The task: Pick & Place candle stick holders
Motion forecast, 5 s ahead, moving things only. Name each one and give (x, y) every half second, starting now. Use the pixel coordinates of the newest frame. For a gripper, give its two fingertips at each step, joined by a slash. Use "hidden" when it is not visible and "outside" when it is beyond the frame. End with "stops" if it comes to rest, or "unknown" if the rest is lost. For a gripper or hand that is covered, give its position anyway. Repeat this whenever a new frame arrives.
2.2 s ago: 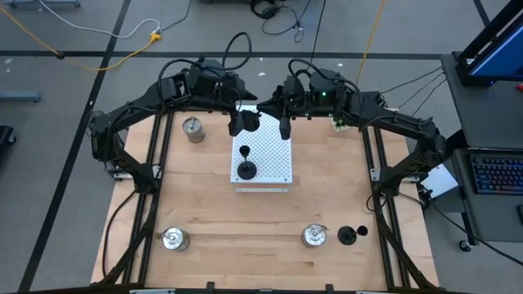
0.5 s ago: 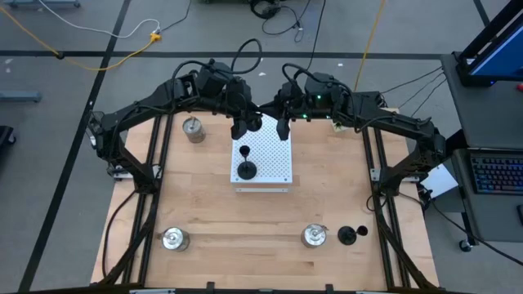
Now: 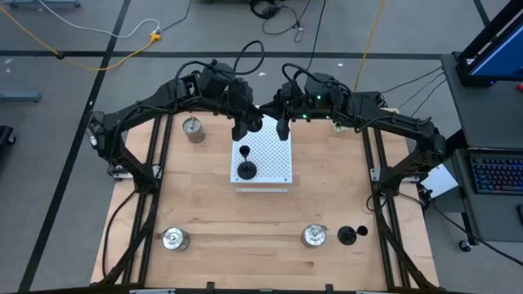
black candlestick holder: (258, 117) (254, 110) (249, 103) (244, 96) (242, 104) (239, 113) (243, 121) (246, 124) (247, 126) stops
robot's left gripper: (262, 113)/(262, 114) (259, 112)/(259, 113) (253, 104)/(253, 105) (240, 102)/(240, 102) (238, 115)/(238, 116) (243, 121)/(243, 121) (246, 125)/(246, 126) (248, 129)/(248, 130) (250, 132)/(250, 133) stops
robot's right gripper: (259, 111)/(259, 111) (258, 114)/(259, 111) (265, 117)/(269, 109) (281, 121)/(285, 114) (295, 131)/(298, 124) (302, 131)/(305, 124) (306, 139)/(309, 133) (323, 143)/(325, 138) stops

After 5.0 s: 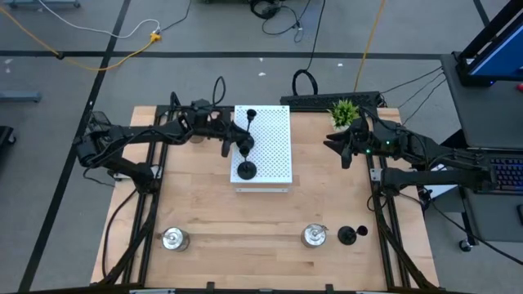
robot's left gripper: (250, 135)/(250, 136) (250, 136)/(250, 138) (249, 136)/(249, 139) (248, 134)/(249, 141) (247, 128)/(248, 140) (231, 123)/(235, 137) (215, 122)/(220, 135) (212, 121)/(218, 132) (215, 133)/(217, 146) stops
robot's right gripper: (323, 142)/(326, 137) (323, 142)/(326, 137) (323, 142)/(326, 137) (323, 142)/(326, 137) (323, 142)/(326, 137) (323, 142)/(326, 137) (323, 142)/(326, 137) (324, 160)/(324, 154) (334, 183)/(333, 179) (344, 198)/(344, 198) (357, 208)/(357, 208)

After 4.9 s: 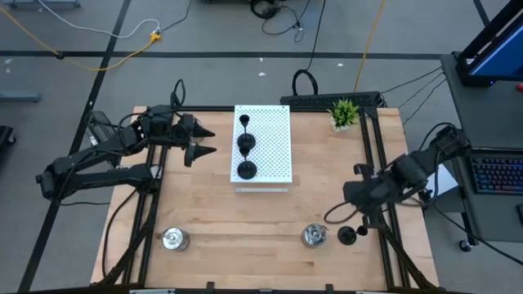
black candlestick holder: (351, 234) (351, 234) (351, 234) (351, 234) (351, 234) (351, 234) (345, 219) (337, 201) (329, 182) (314, 153) (299, 122)
robot's left gripper: (216, 135)/(217, 149) (215, 136)/(216, 151) (215, 137)/(216, 151) (215, 137)/(216, 151) (215, 137)/(216, 151) (215, 137)/(216, 151) (215, 137)/(216, 150) (216, 134)/(218, 146) (214, 122)/(219, 134) (211, 102)/(217, 115) (211, 84)/(219, 100)
robot's right gripper: (355, 204)/(355, 204) (367, 226)/(367, 226) (368, 231)/(369, 227) (365, 233)/(370, 222) (365, 230)/(369, 220) (364, 227)/(365, 225) (375, 214)/(376, 214) (357, 200)/(358, 200) (344, 180)/(345, 179) (331, 156)/(331, 155) (318, 118)/(318, 117)

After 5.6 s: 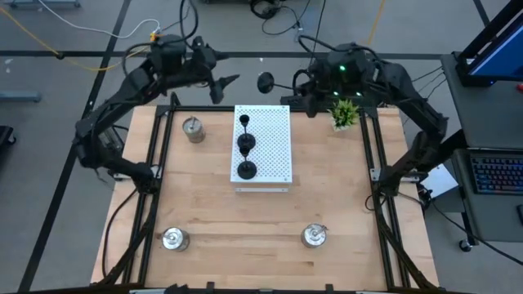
black candlestick holder: (280, 85) (269, 80) (258, 76) (251, 74) (249, 79) (246, 80) (241, 80) (236, 80) (239, 85) (246, 93) (246, 97)
robot's left gripper: (232, 56)/(239, 75) (246, 59)/(250, 79) (251, 62)/(255, 81) (252, 64)/(254, 77) (255, 74)/(256, 79) (252, 79)/(252, 79) (243, 73)/(243, 74) (246, 77)/(246, 78) (244, 78)/(244, 79) (252, 87)/(252, 87) (250, 90)/(250, 90)
robot's right gripper: (298, 89)/(299, 89) (279, 71)/(279, 71) (267, 72)/(268, 72) (265, 76)/(265, 75) (261, 80)/(262, 80) (260, 82)/(260, 81) (259, 80)/(262, 76) (274, 79)/(277, 76) (307, 91)/(309, 87) (323, 108)/(325, 104) (327, 117)/(329, 114)

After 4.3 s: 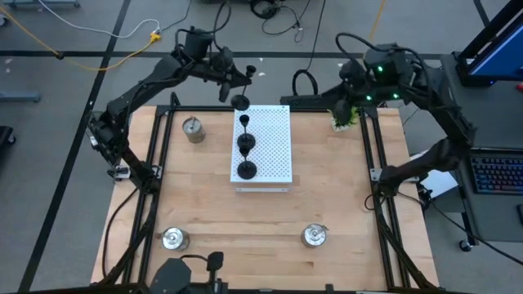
black candlestick holder: (244, 89) (246, 96) (245, 100) (245, 103) (246, 104) (246, 105) stops
robot's left gripper: (250, 82)/(250, 83) (252, 89)/(252, 89) (250, 94)/(250, 95) (250, 98)/(250, 98) (251, 99)/(251, 100) (248, 97)/(248, 98) (248, 100)/(248, 101) (248, 101)/(248, 103) (248, 102)/(248, 104) (248, 101)/(248, 107) (247, 98)/(248, 109)
robot's right gripper: (319, 101)/(322, 97) (325, 115)/(327, 112) (329, 120)/(331, 117) stops

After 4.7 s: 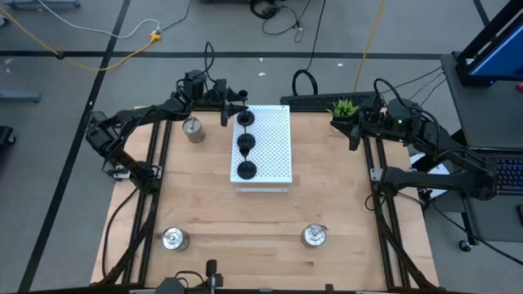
robot's left gripper: (247, 100)/(248, 108) (247, 98)/(248, 109) (232, 92)/(237, 106) (220, 90)/(227, 102) (213, 90)/(220, 100) (210, 110)/(217, 119) (195, 111)/(206, 117) (195, 113)/(207, 119) (192, 107)/(207, 111) (192, 104)/(207, 108) (187, 110)/(204, 114)
robot's right gripper: (330, 122)/(332, 119) (330, 122)/(332, 119) (330, 122)/(332, 120) (330, 123)/(332, 119) (331, 133)/(332, 129) (341, 142)/(342, 139) (345, 145)/(347, 141) stops

